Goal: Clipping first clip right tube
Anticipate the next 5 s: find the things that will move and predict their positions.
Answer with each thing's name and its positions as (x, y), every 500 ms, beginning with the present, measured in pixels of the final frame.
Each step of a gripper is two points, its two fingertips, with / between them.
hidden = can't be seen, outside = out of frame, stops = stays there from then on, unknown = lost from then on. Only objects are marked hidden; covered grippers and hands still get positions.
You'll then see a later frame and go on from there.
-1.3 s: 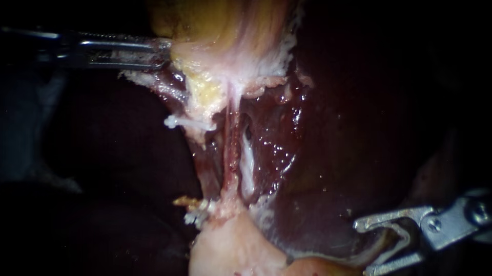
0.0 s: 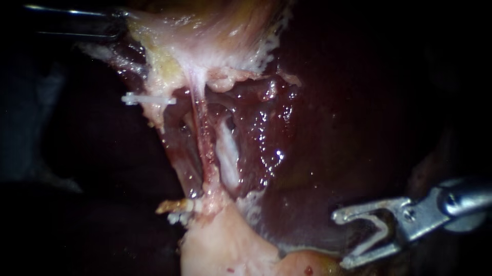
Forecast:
white plastic clip: (367, 234) (308, 212) (269, 182) (239, 172) (214, 182) (205, 195) (201, 211) (199, 222) (197, 219) (196, 216) (197, 208)
thin reddish tube: (204, 136) (204, 136) (206, 136) (206, 136) (206, 136) (204, 140) (200, 149) (196, 155) (196, 155) (196, 154) (198, 151)
right gripper: (334, 216)/(343, 264) (278, 193)/(281, 236) (246, 166)/(241, 205) (219, 154)/(210, 192) (192, 167)/(187, 203) (179, 182)/(176, 219) (175, 197)/(173, 235) (170, 207)/(169, 248) (167, 210)/(167, 241) (165, 211)/(166, 232) (165, 204)/(166, 216)

